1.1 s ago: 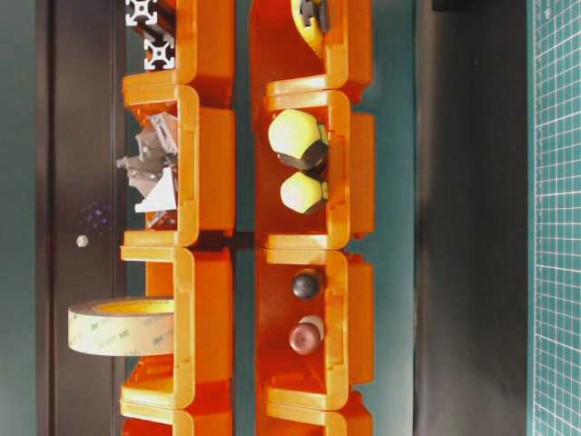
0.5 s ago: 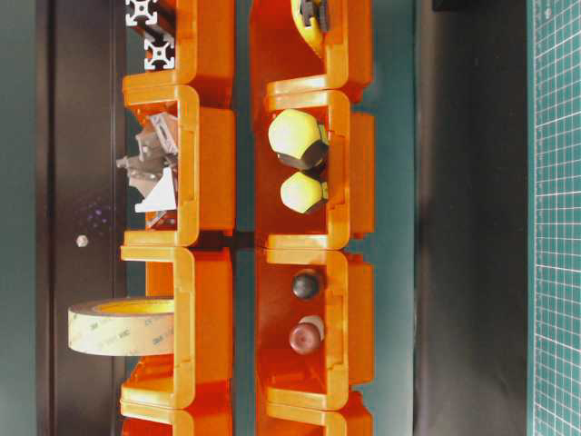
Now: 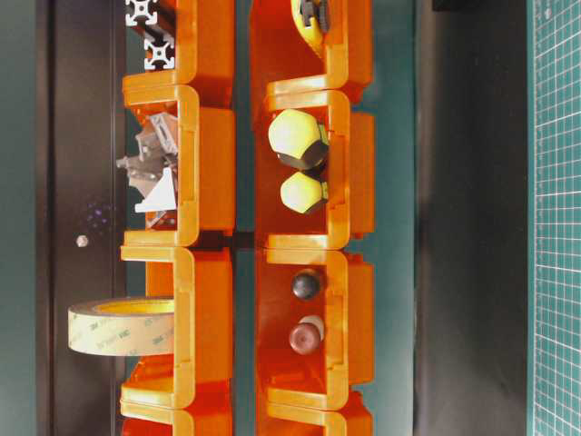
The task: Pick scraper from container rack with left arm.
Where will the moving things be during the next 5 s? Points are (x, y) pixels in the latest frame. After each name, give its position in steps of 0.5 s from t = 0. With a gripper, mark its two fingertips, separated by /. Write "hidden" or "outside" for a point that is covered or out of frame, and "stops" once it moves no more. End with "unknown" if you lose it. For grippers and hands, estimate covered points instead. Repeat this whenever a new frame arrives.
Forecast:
wooden-handled metal scraper: hidden hidden hidden hidden hidden hidden hidden hidden hidden (132, 317) (283, 221)

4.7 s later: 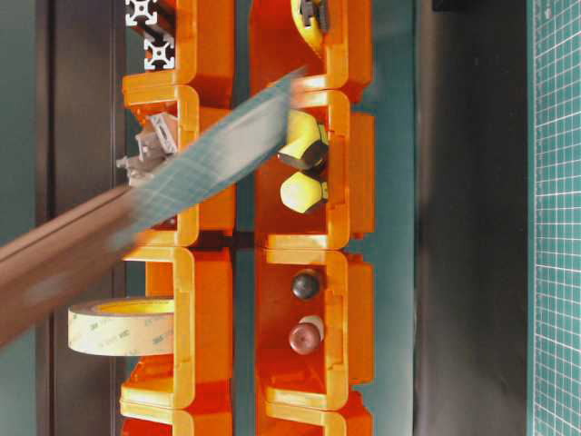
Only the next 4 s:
wooden-handled metal scraper: (123, 223) (389, 221) (425, 236) (479, 218) (532, 201) (575, 190) (574, 203) stops
black gripper: outside (299, 266)/(336, 291) (351, 267)/(388, 292) (391, 308)/(445, 327) (432, 348)/(502, 361) (465, 381)/(548, 390) outside outside outside

